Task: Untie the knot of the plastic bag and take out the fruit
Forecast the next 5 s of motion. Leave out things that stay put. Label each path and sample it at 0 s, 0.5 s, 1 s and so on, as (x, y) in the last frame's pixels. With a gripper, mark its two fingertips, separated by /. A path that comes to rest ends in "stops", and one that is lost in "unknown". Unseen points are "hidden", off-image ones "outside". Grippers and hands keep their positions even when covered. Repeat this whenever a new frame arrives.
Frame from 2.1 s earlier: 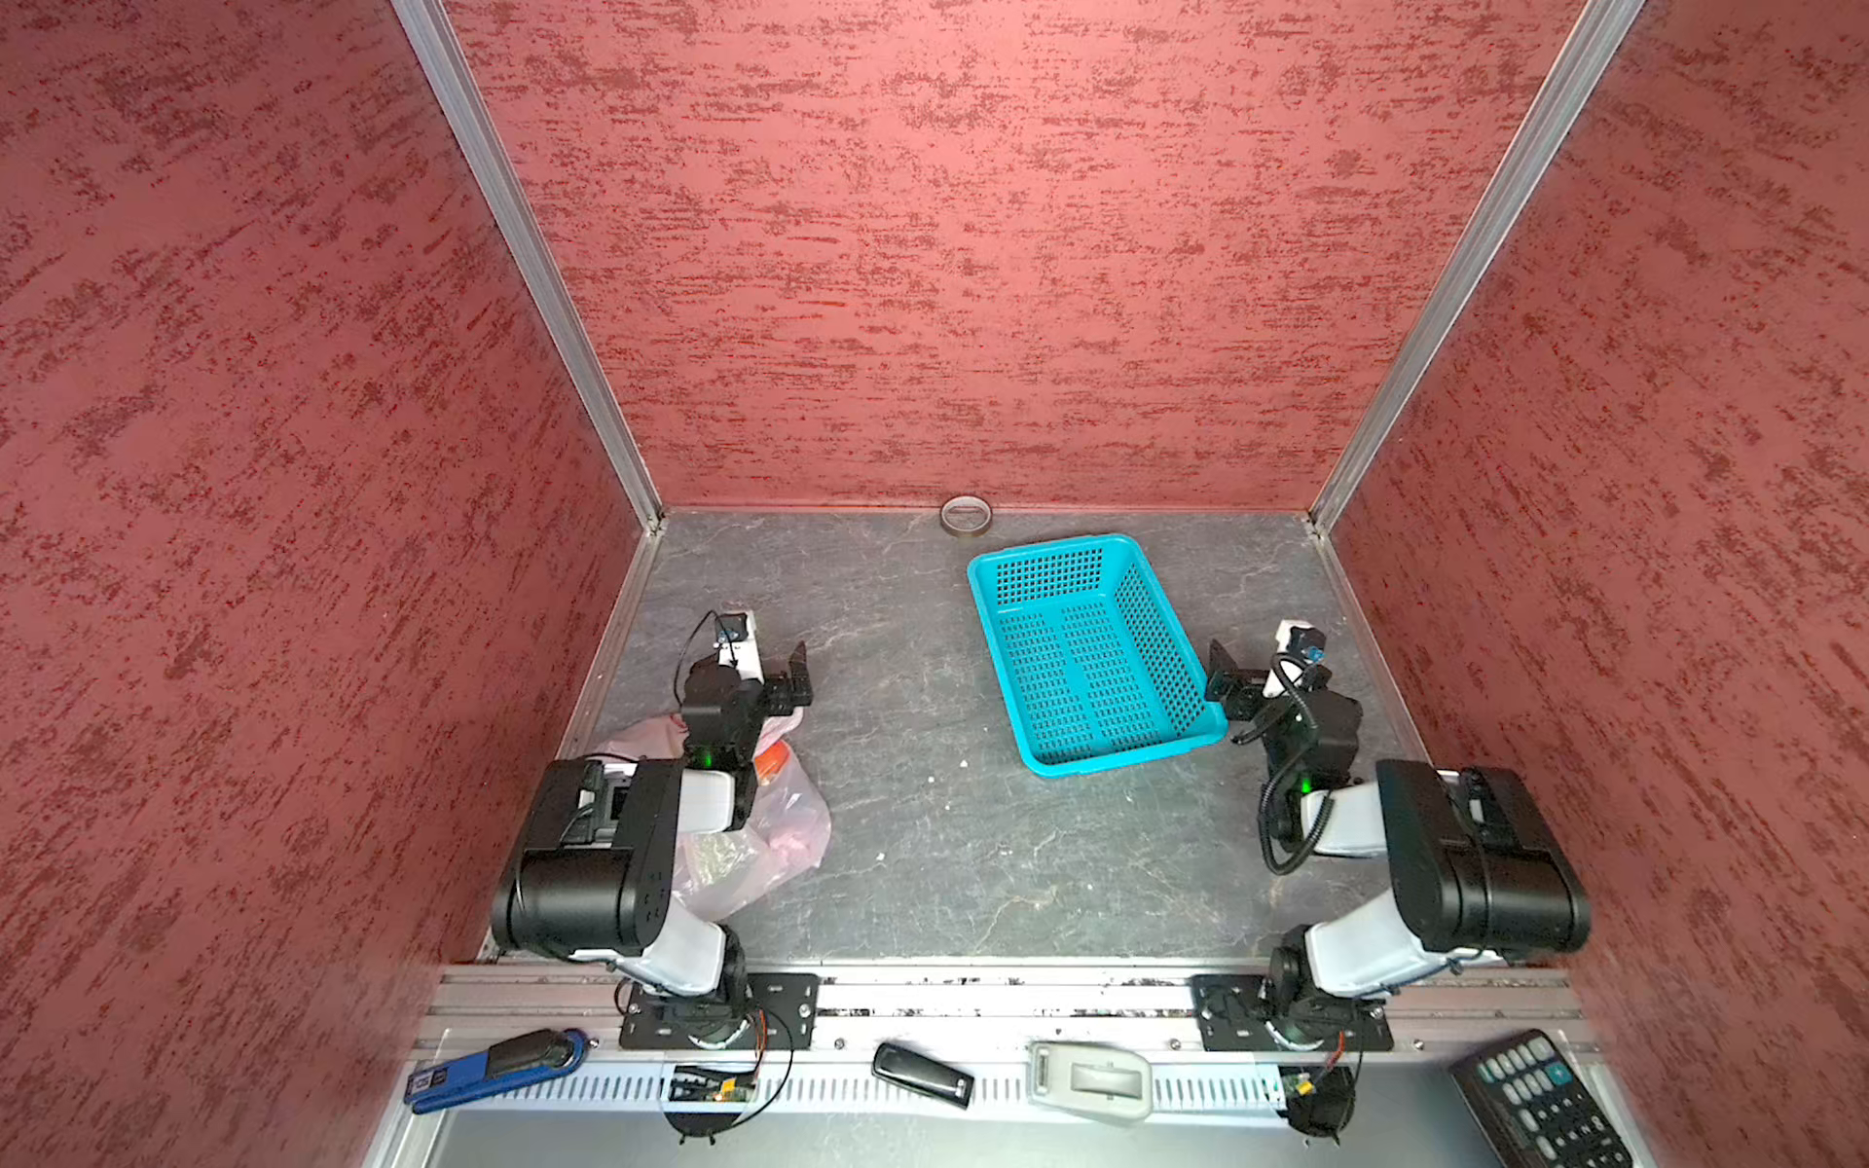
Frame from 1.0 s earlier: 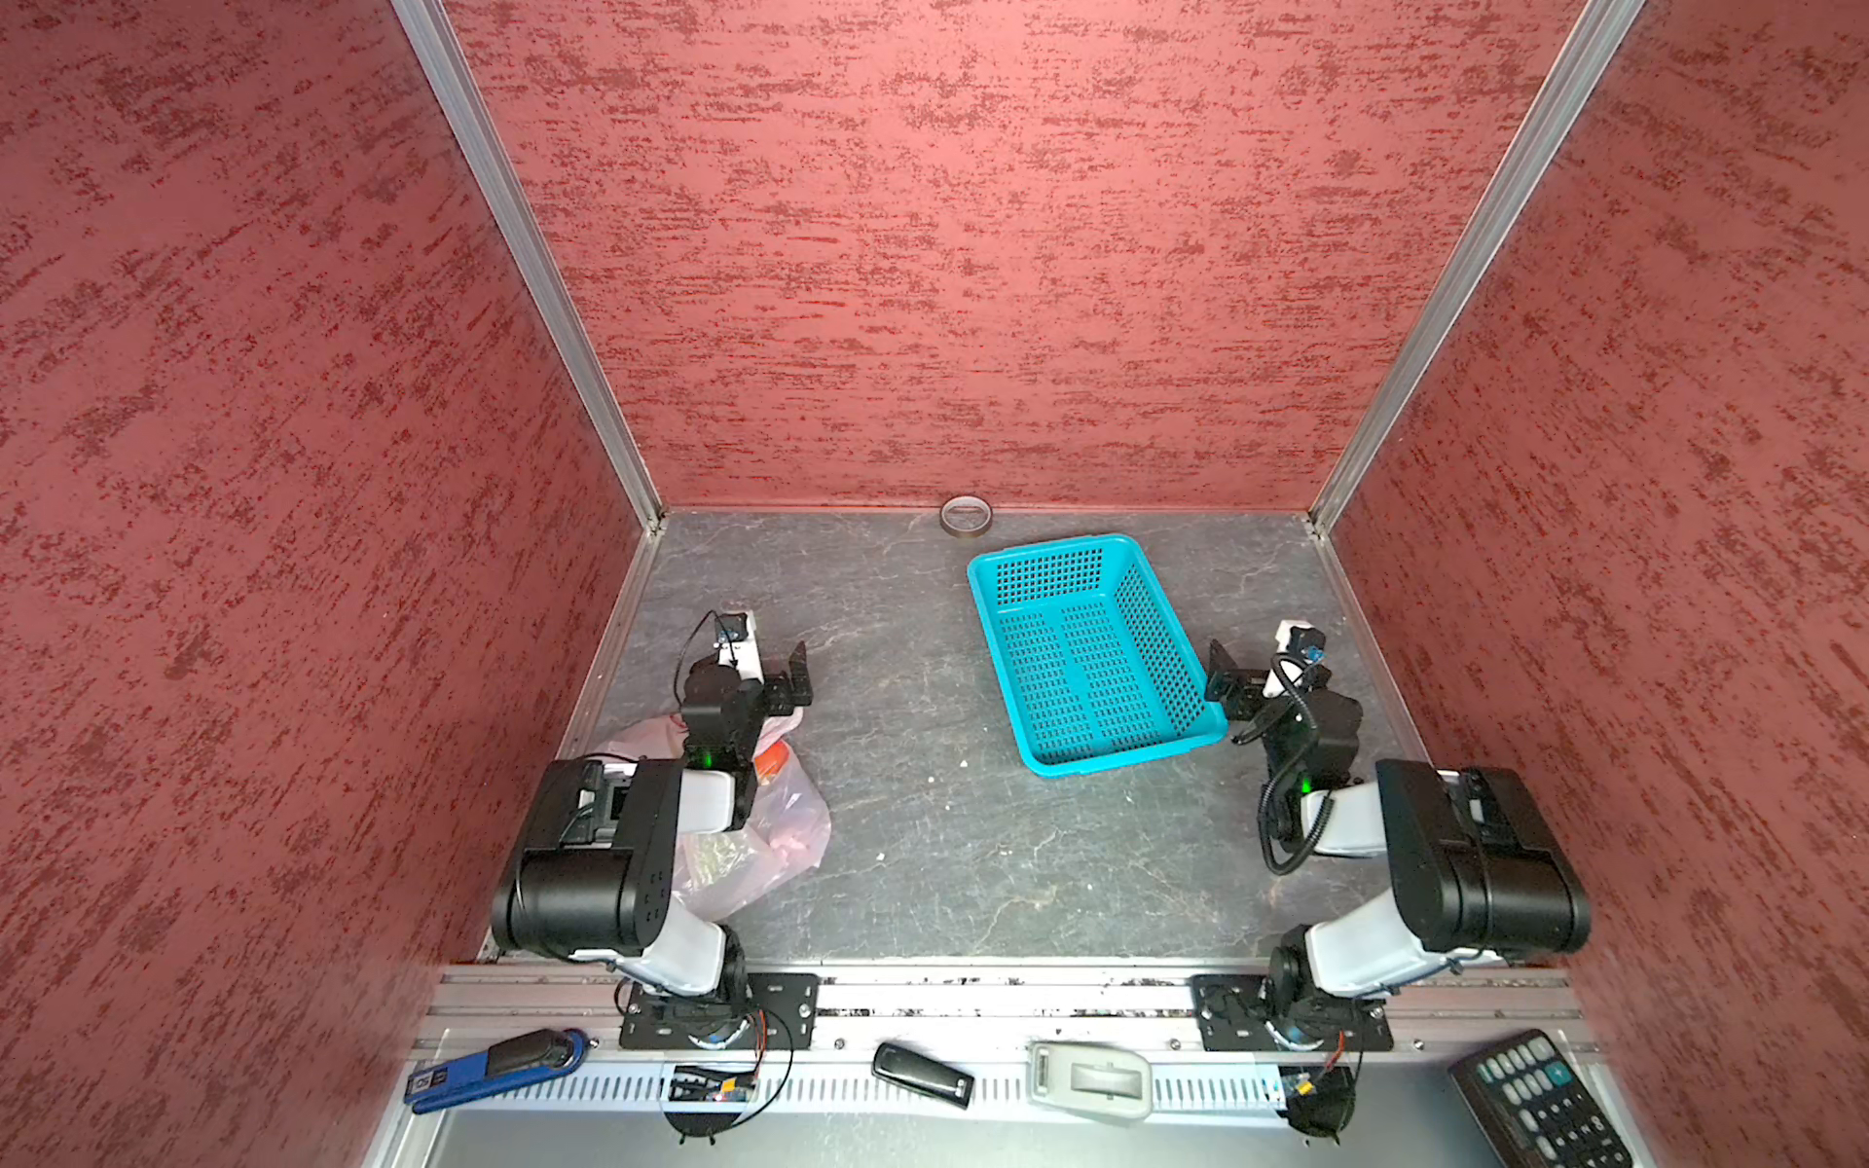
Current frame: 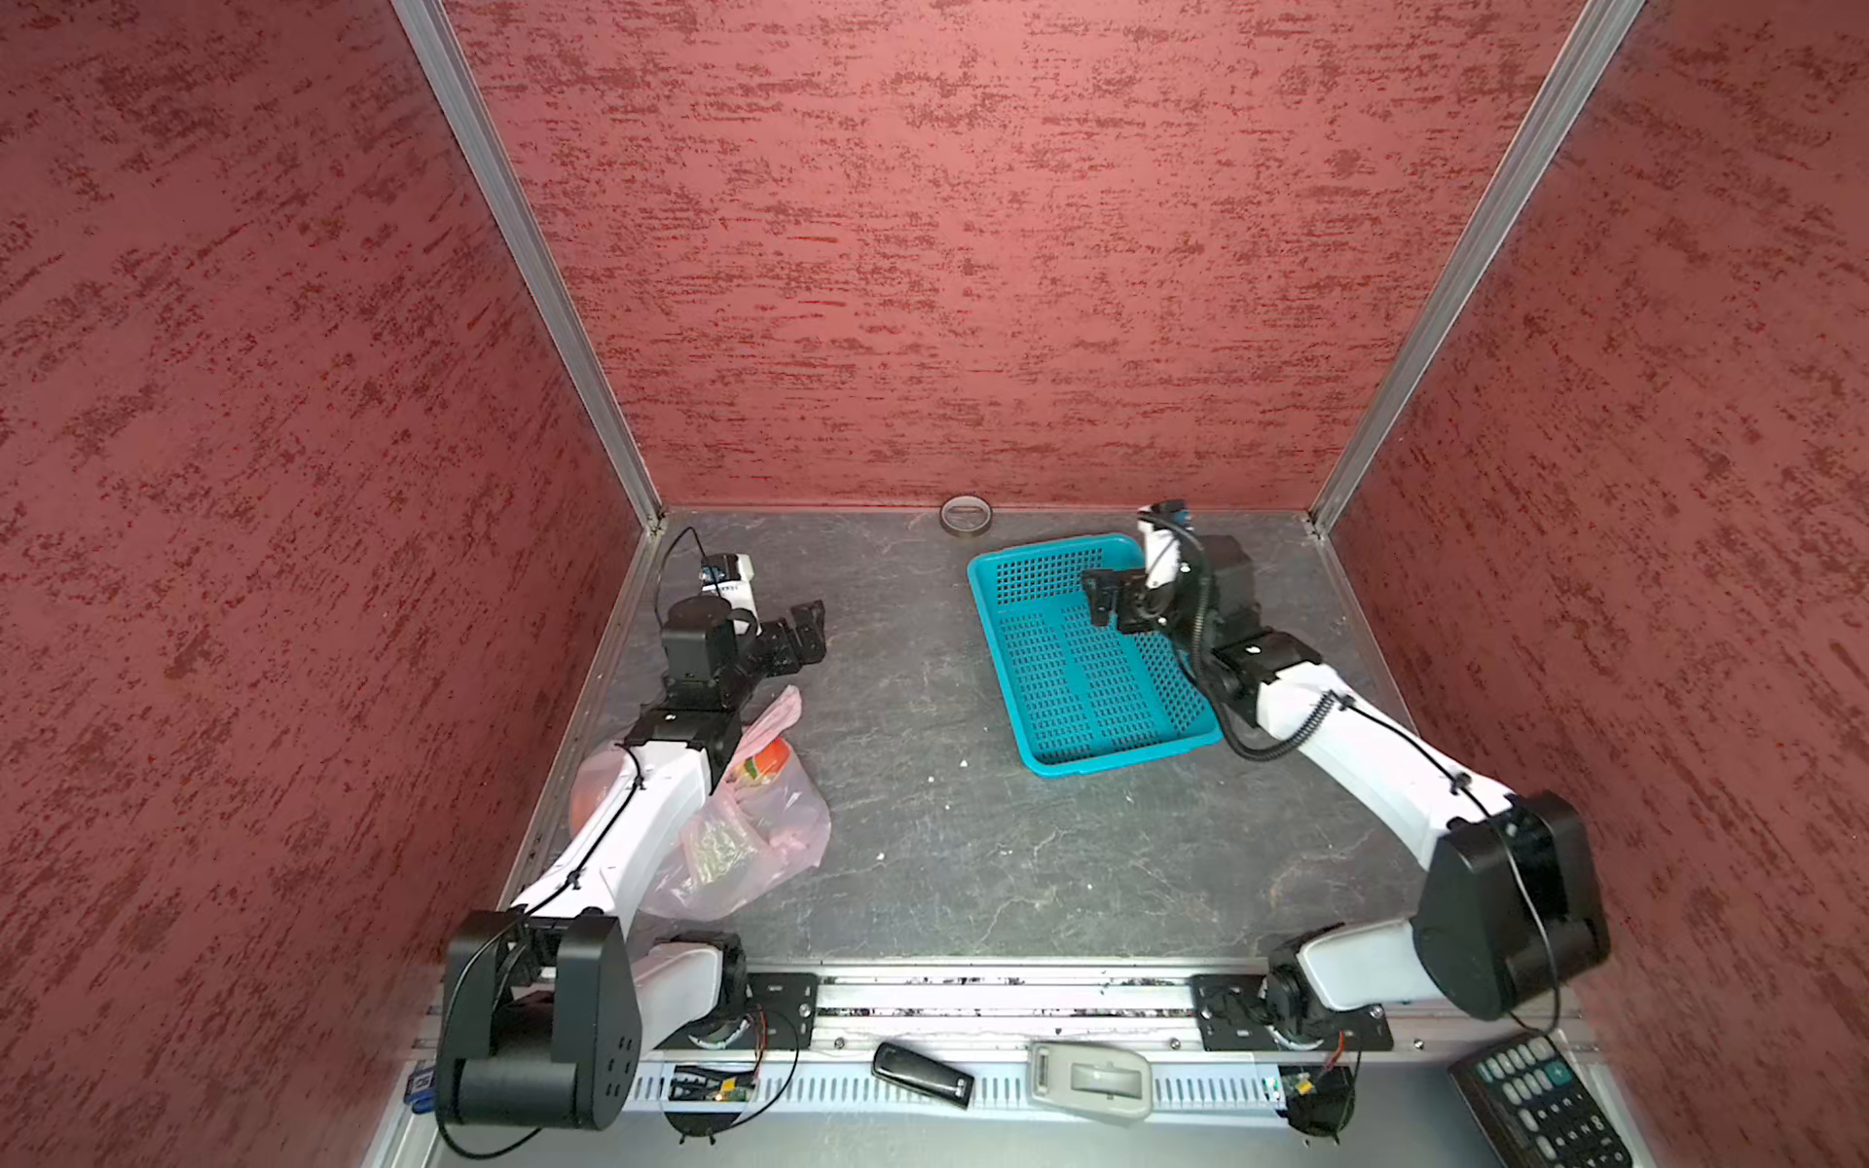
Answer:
teal plastic basket: (1092, 654) (1092, 654) (1136, 637) (1187, 617) (1235, 596) (1256, 585) stops
pink plastic bag of fruit: (710, 818) (710, 818) (710, 818) (710, 818) (710, 818) (710, 818) (710, 818) (710, 818) (710, 818) (736, 810) (791, 785)
robot's left gripper: (756, 617)/(820, 606) (816, 647)/(873, 630) (829, 652)/(885, 635) (843, 660)/(899, 645) (849, 660)/(905, 646) (848, 660)/(905, 645) (762, 671)/(833, 638) (641, 797)/(698, 732) (653, 826)/(714, 765) (693, 807)/(700, 800) (799, 742)/(799, 741)
robot's right gripper: (1083, 576)/(1147, 568) (966, 665)/(1019, 648) (999, 674)/(1019, 669) (1062, 649)/(1071, 647) (1146, 595)/(1154, 594) (1160, 586)/(1174, 585) (1135, 584)/(1185, 579) (1093, 587)/(1147, 578) (1082, 591)/(1139, 582) (1085, 592)/(1144, 584) (1084, 636)/(1142, 633)

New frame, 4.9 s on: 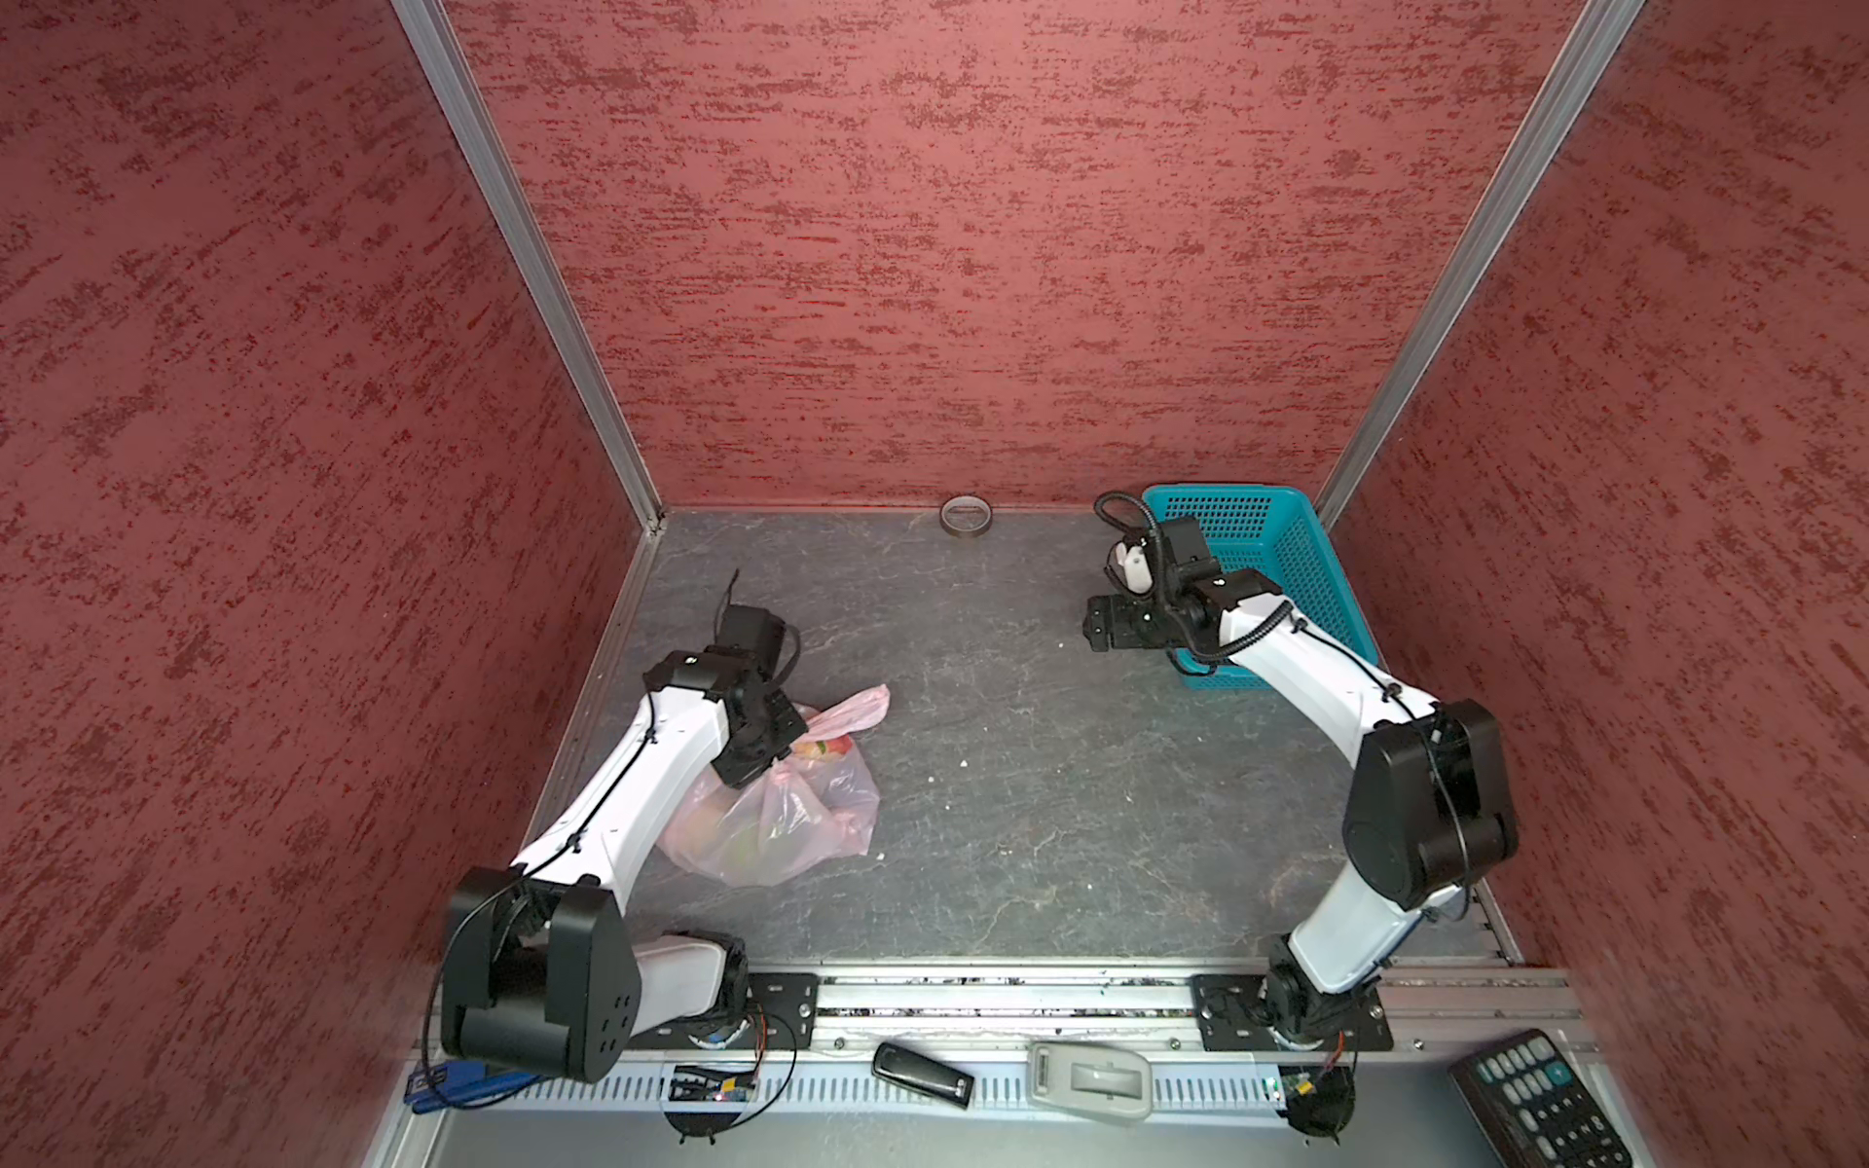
pink plastic bag of fruit: (771, 800) (873, 727) (952, 675) (970, 685) (967, 684) (965, 685) (964, 686) (964, 686) (959, 684) (970, 676) (976, 673)
robot's left gripper: (772, 757)/(773, 756) (895, 669)/(896, 669) (971, 616)/(972, 616) (943, 639)/(992, 602) (898, 616)/(942, 602) (912, 607)/(962, 613) (927, 623)/(954, 632) (938, 649)/(939, 649) (919, 640)/(919, 640) (864, 647)/(864, 647) (856, 653)/(856, 653)
robot's right gripper: (1084, 629)/(1142, 625) (1086, 642)/(1145, 640) (1084, 644)/(1145, 642) (1051, 653)/(1111, 649) (1003, 655)/(1054, 649) (991, 656)/(1036, 653) (984, 666)/(1021, 664) (991, 665)/(1002, 664) (998, 665)/(998, 665) (1072, 653)/(1072, 653) (1095, 662)/(1107, 664)

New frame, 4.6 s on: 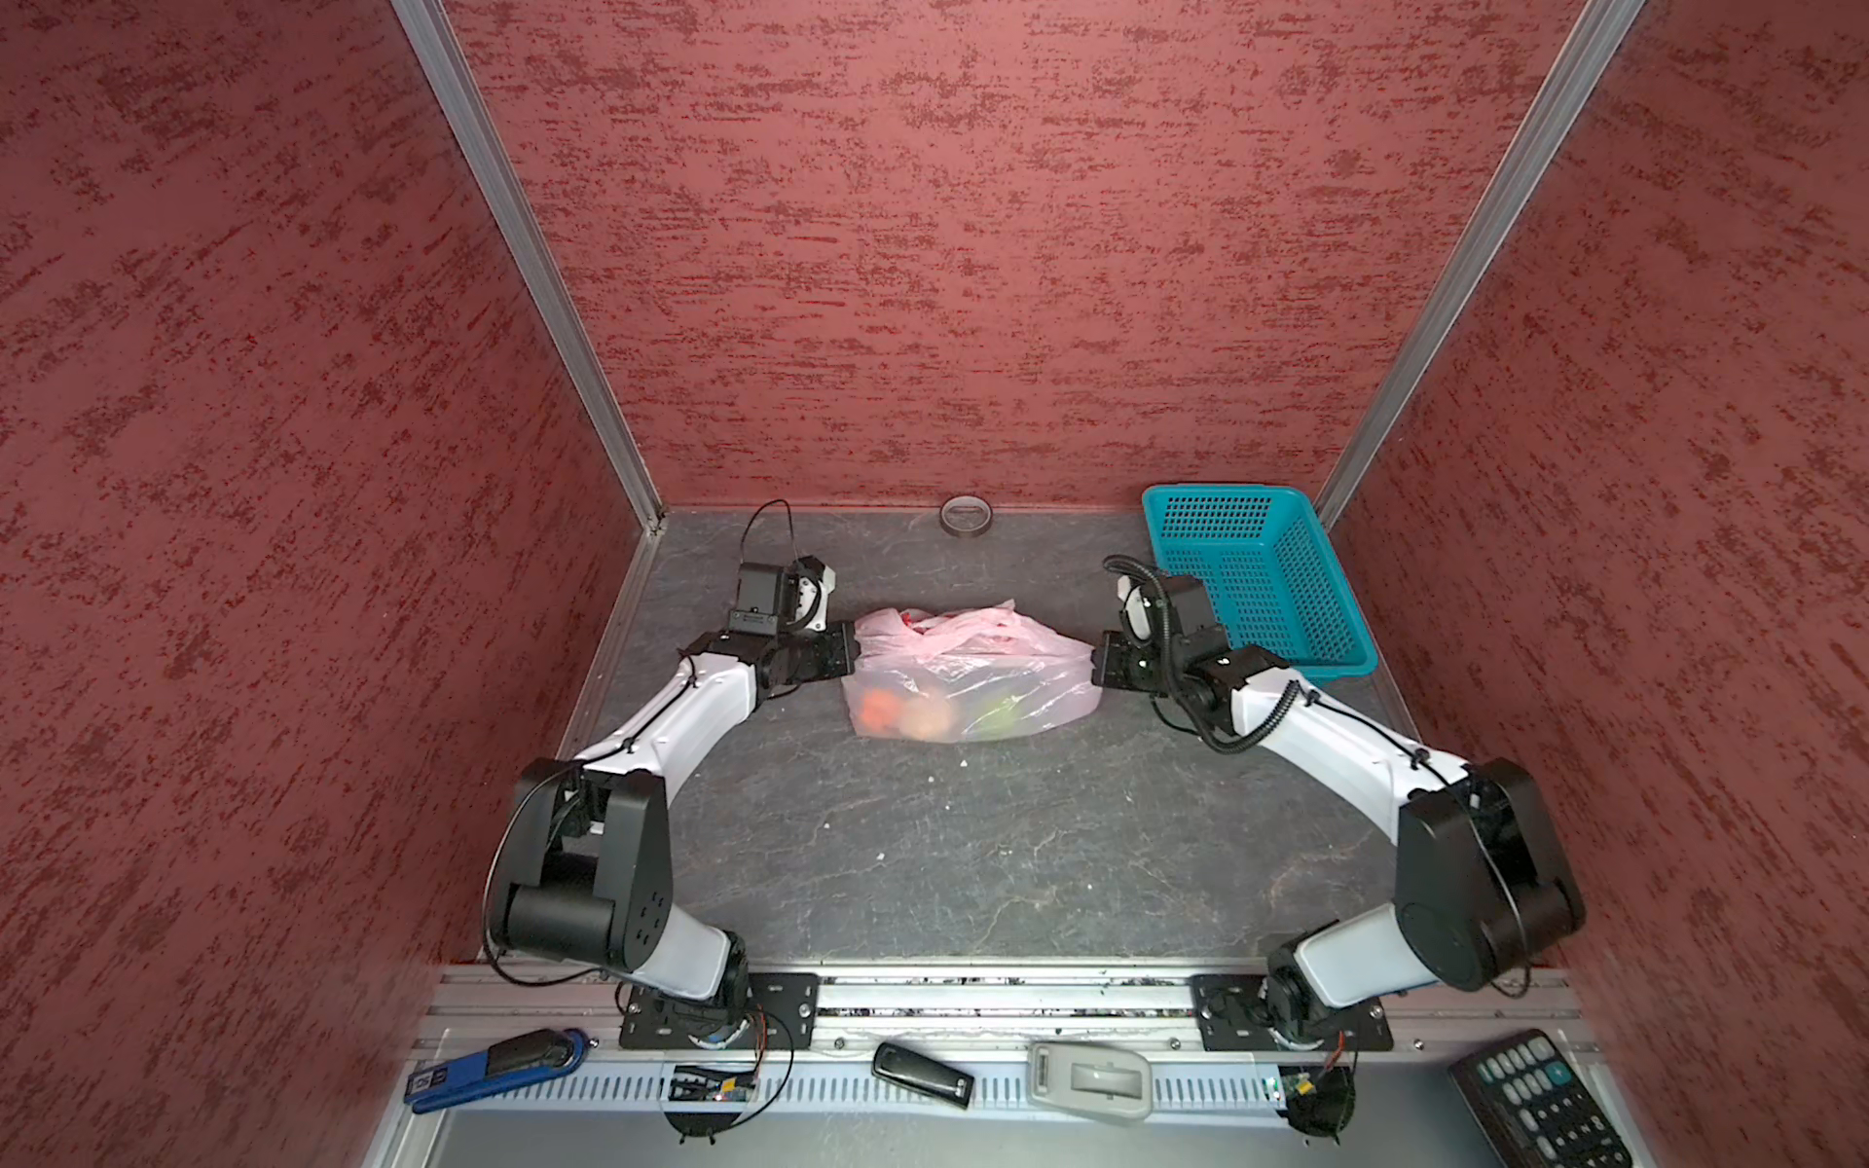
robot's left gripper: (856, 648)/(857, 648) (869, 649)/(870, 649) (877, 631)/(877, 631) (866, 630)/(866, 630) (832, 640)/(856, 634) (844, 555)/(912, 554) (904, 599)/(969, 611) (865, 621)/(932, 637) (861, 627)/(879, 632) (929, 607)/(929, 607) (936, 603)/(937, 603)
robot's right gripper: (1093, 654)/(1093, 654) (1080, 655)/(1108, 657) (1026, 610)/(1078, 586) (1046, 603)/(1047, 602) (1092, 619)/(1093, 619) (1087, 598)/(1087, 598) (1087, 604)/(1087, 604) (1097, 627)/(1098, 627) (1094, 662)/(1099, 661) (1058, 594)/(1105, 565) (982, 632)/(1016, 588)

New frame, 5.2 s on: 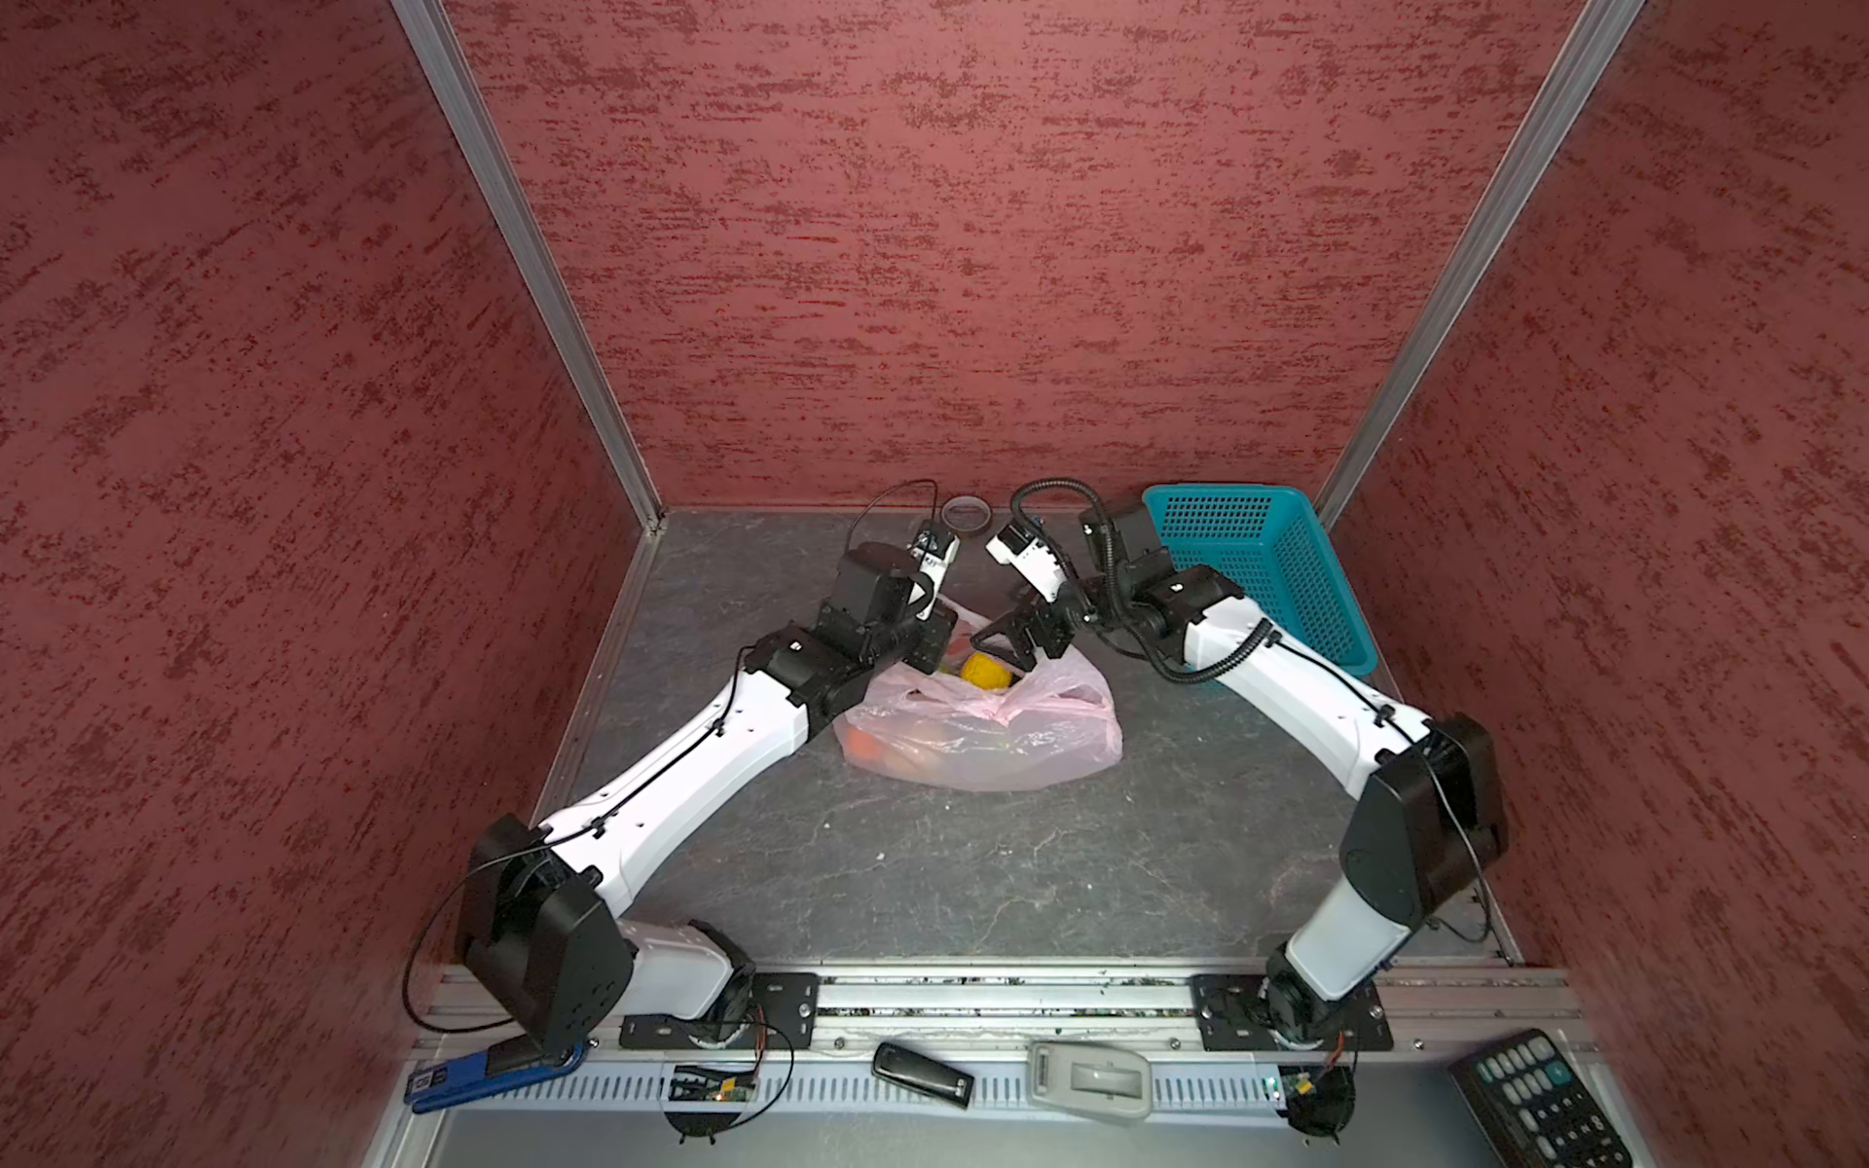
robot's left gripper: (938, 604)/(938, 604) (940, 603)/(940, 603) (916, 594)/(972, 620) (869, 630)/(941, 658) (825, 669)/(867, 678) (831, 625)/(894, 642) (884, 605)/(885, 605) (904, 637)/(905, 638) (899, 671)/(900, 671) stops
robot's right gripper: (975, 640)/(1007, 594) (976, 639)/(1006, 593) (988, 605)/(989, 604) (1003, 611)/(1004, 611) (1026, 615)/(1026, 615) (1027, 615)/(1027, 614) (1032, 609)/(1032, 609) (1023, 540)/(1024, 540) (1023, 586)/(1064, 552) (997, 629)/(1035, 593) (951, 672)/(987, 652)

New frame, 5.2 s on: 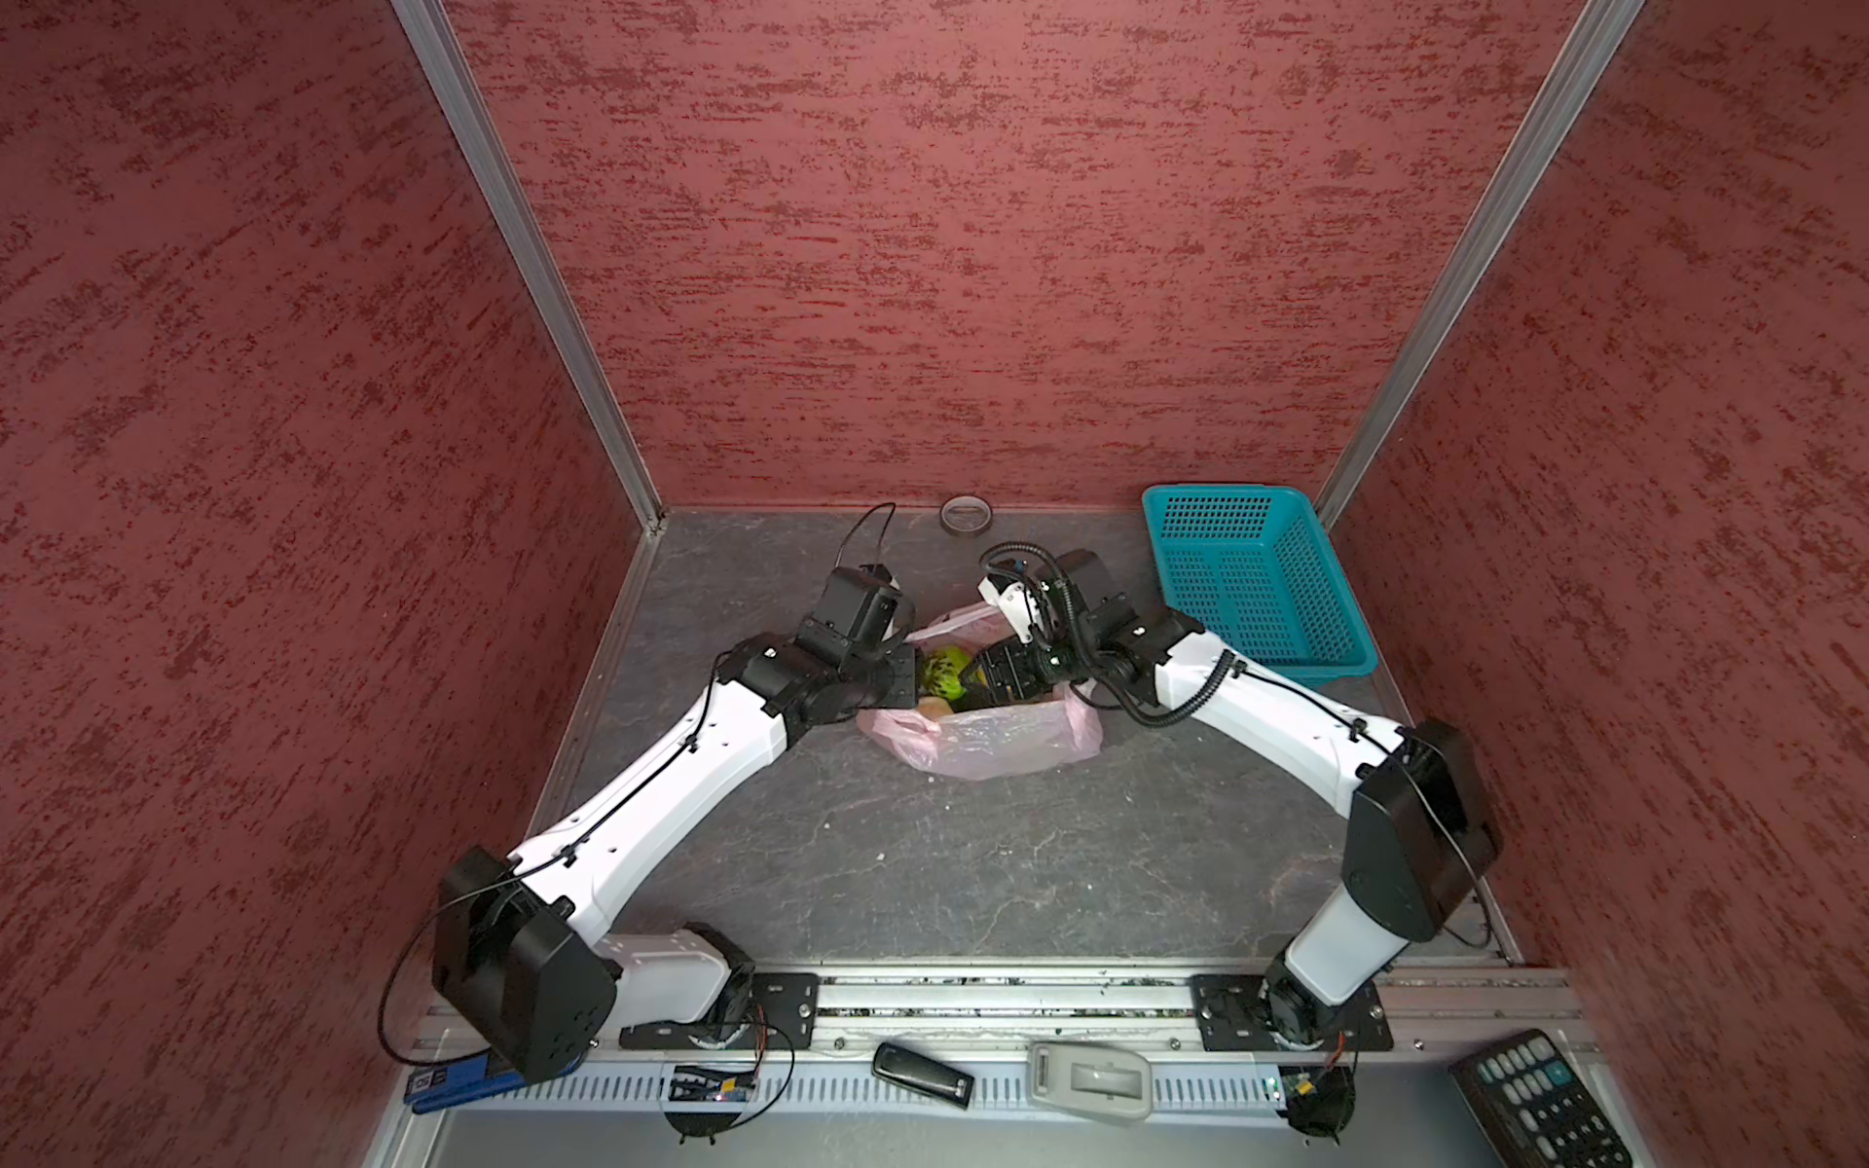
robot's left gripper: (905, 674)/(905, 674) (895, 661)/(896, 661) (907, 657)/(914, 656) (914, 677)/(932, 678) (863, 674)/(936, 674) (883, 653)/(895, 655) (899, 668)/(902, 668) (908, 657)/(908, 657) (913, 684)/(913, 684) (913, 677)/(914, 677) (923, 725)/(923, 725)
robot's right gripper: (959, 681)/(1000, 660) (964, 761)/(1012, 717) (971, 772)/(1019, 726) (978, 654)/(1040, 639) (993, 665)/(1056, 655) (1009, 672)/(1072, 662) (1000, 675)/(1060, 655) (980, 738)/(1035, 707) (965, 759)/(1009, 712) (963, 787)/(990, 747) (962, 722)/(989, 697)

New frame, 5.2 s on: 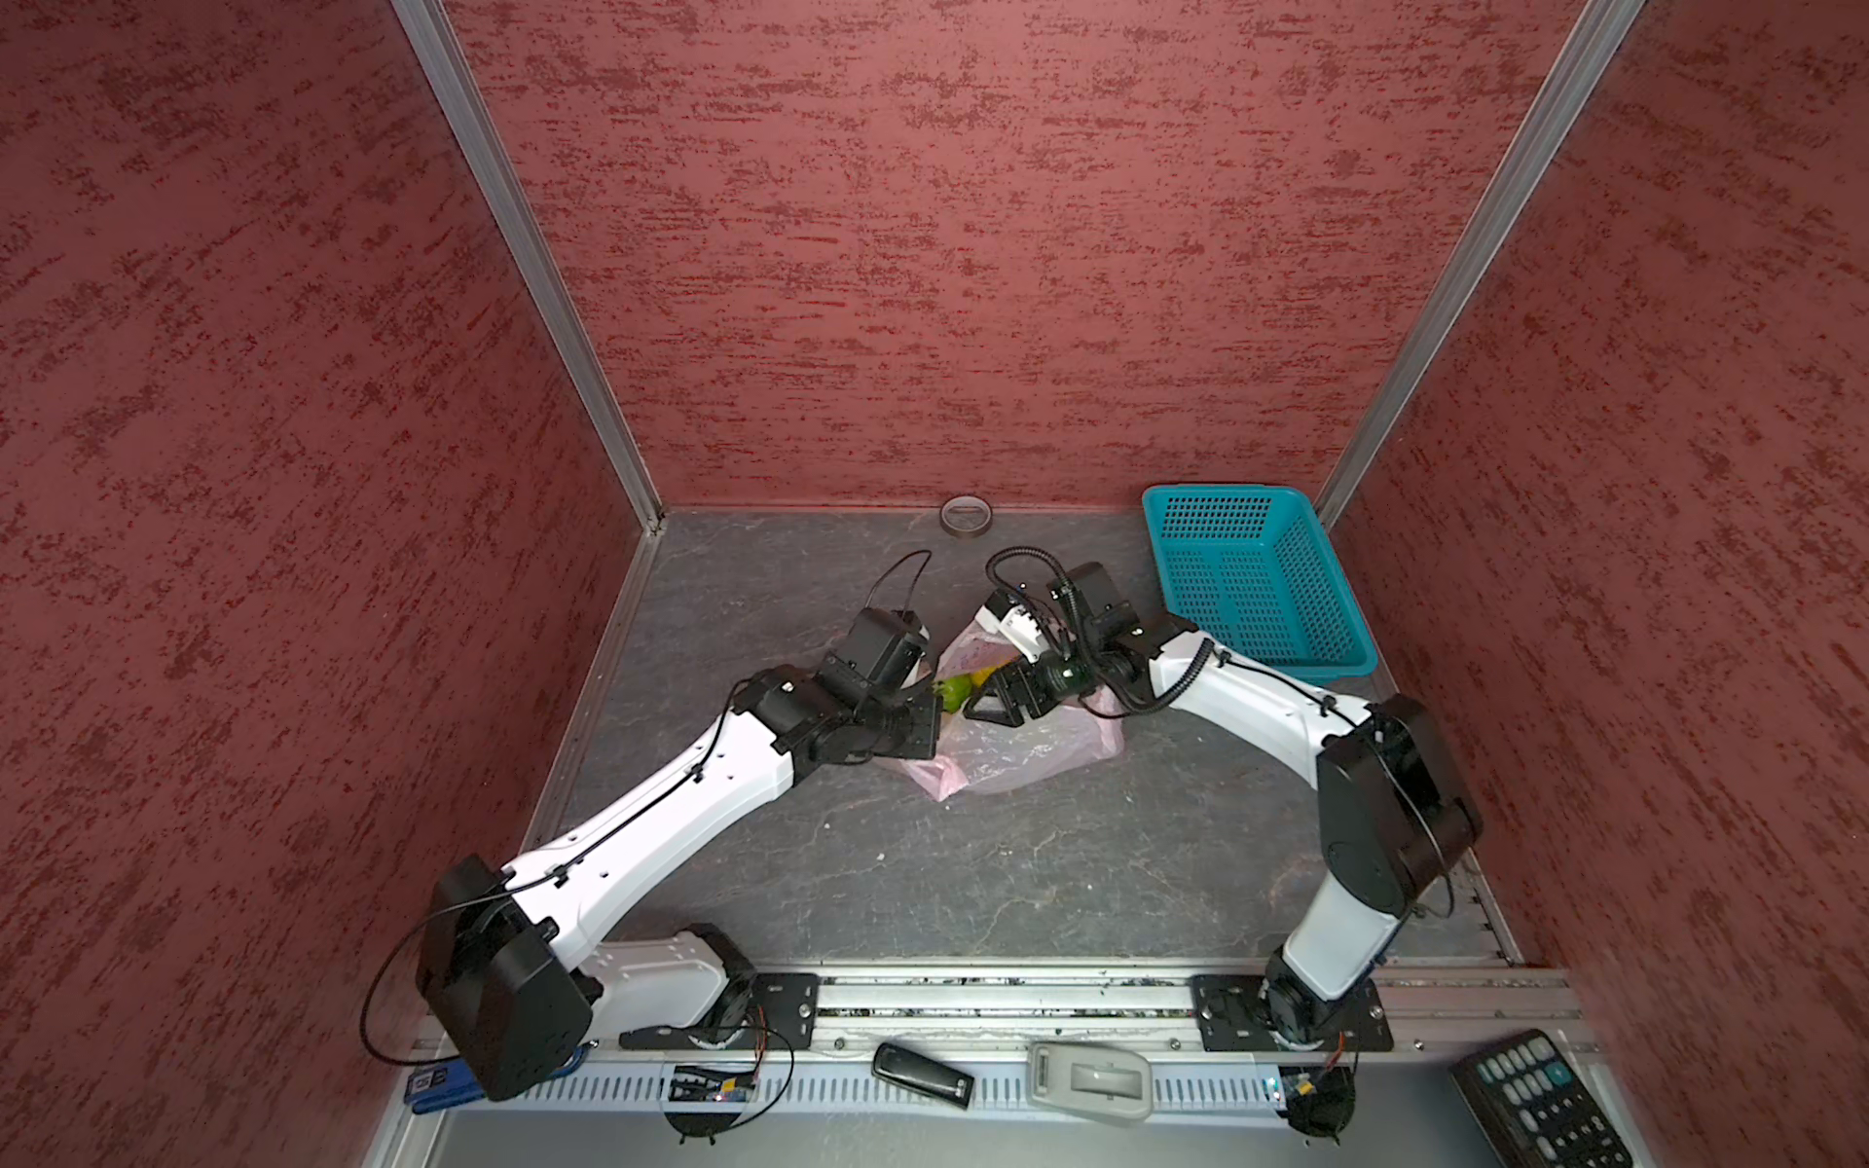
pink plastic bag of fruit: (1005, 715) (1008, 715) (981, 715) (981, 715) (991, 697) (1009, 687) (1024, 696) (1013, 703) (1013, 712) (1016, 732) (1019, 753)
robot's left gripper: (929, 727)/(930, 727) (927, 738)/(927, 738) (933, 696)/(933, 696) (954, 694)/(955, 693) (962, 701)/(962, 701) (954, 736)/(954, 736) (968, 708)/(968, 708) (957, 702)/(958, 702) (948, 722)/(948, 722) (936, 728)/(936, 728) (931, 779)/(932, 779)
robot's right gripper: (966, 710)/(993, 691) (968, 690)/(995, 677) (987, 785)/(1028, 749) (968, 790)/(1003, 746) (940, 769)/(979, 734) (1054, 671)/(1116, 664) (1013, 702)/(1071, 690) (1017, 802)/(1073, 781) (965, 748)/(1018, 728) (960, 815)/(1006, 786) (986, 705)/(1047, 691)

